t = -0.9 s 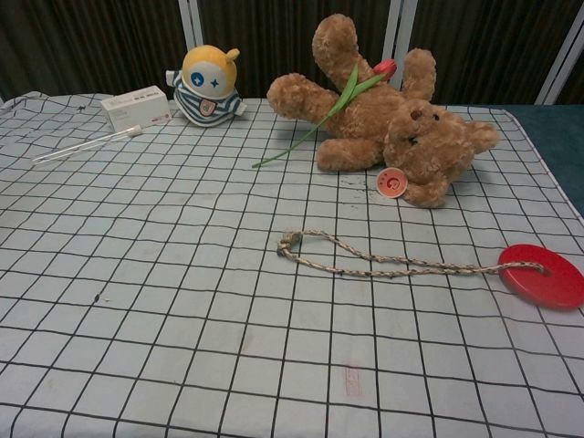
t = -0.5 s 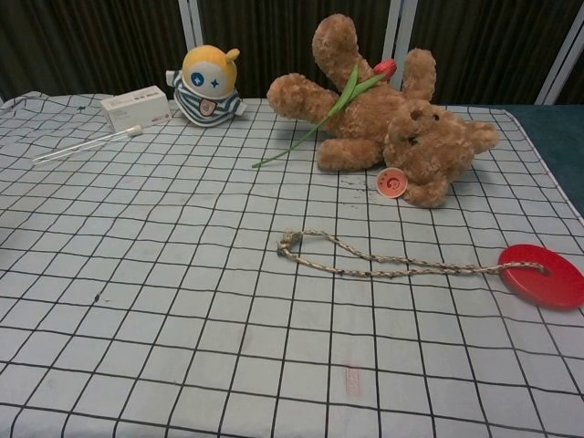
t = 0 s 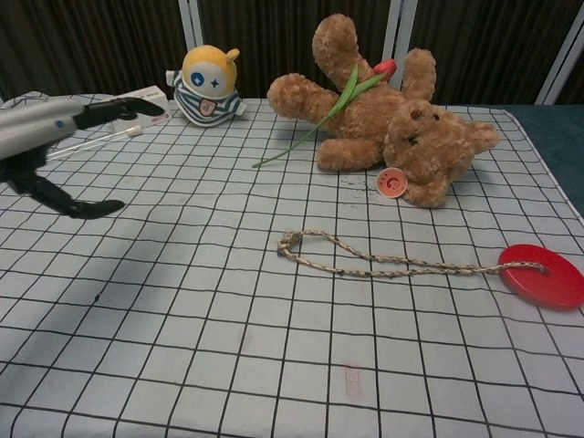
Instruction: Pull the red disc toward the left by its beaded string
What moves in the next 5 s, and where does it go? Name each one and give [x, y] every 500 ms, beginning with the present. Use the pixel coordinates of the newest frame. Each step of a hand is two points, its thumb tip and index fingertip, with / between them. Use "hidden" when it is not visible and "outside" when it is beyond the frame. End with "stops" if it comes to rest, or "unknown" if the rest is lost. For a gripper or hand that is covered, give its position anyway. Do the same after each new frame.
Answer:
red disc: [543, 276] [543, 276] [543, 276] [543, 276] [543, 276] [543, 276] [530, 274] [319, 248] [125, 238] [53, 236] [25, 235]
braided string loop: [388, 260] [388, 260] [388, 260] [388, 260] [388, 262] [386, 264] [375, 257] [180, 212] [38, 225] [17, 227] [8, 209]
robot hand: [124, 204]/[164, 112] [271, 238]/[305, 162] [308, 254]/[335, 194] [307, 254]/[318, 229] [310, 244]/[312, 235] [306, 248]/[303, 242] [295, 235]/[291, 231] [104, 155]/[101, 149] outside outside outside

